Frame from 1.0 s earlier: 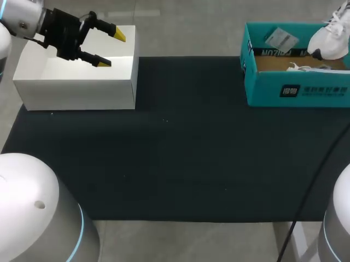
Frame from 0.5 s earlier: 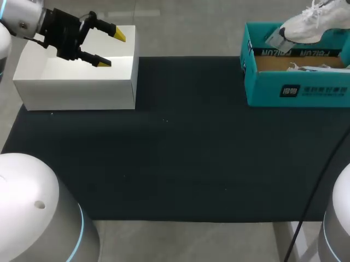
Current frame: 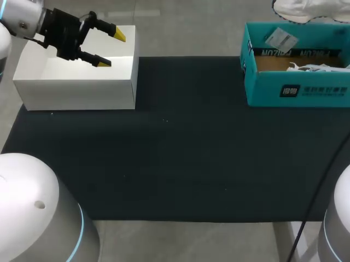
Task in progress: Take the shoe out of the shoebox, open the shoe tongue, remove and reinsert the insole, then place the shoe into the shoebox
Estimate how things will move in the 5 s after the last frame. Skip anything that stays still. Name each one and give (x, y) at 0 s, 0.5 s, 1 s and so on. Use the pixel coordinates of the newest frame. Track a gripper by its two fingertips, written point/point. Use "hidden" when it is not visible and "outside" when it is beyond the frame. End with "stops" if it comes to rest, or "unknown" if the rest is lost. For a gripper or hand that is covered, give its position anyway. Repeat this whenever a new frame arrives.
white sneaker: (317, 4) (313, 15) (309, 26) (306, 36) (306, 43) (306, 50) (305, 56) (305, 60) stops
robot's right gripper: outside outside (348, 26)/outside (345, 36)/(349, 36) (345, 41)/(349, 41) (343, 50)/(347, 50) (342, 58)/(346, 58) (342, 63)/(346, 63) (337, 57)/outside (332, 34)/outside (326, 28)/outside

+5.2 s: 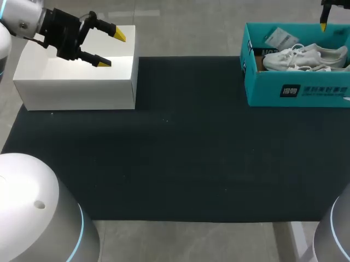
robot's left gripper: (125, 41)/(112, 63) (125, 41)/(112, 63) (125, 41)/(112, 63) (125, 41)/(112, 64) (121, 19)/(113, 50) (117, 19)/(117, 52) (125, 10)/(129, 41) (115, 15)/(128, 40) (103, 20)/(123, 37) (99, 23)/(124, 34) (80, 41)/(109, 43)
robot's right gripper: (324, 31)/outside (322, 36)/(349, 39) (321, 42)/(348, 44) (319, 60)/(346, 58) (317, 70)/(344, 67) (323, 78)/(348, 74) (323, 79)/(349, 75) (323, 80)/(348, 76) (326, 82)/outside (325, 84)/outside (327, 79)/outside

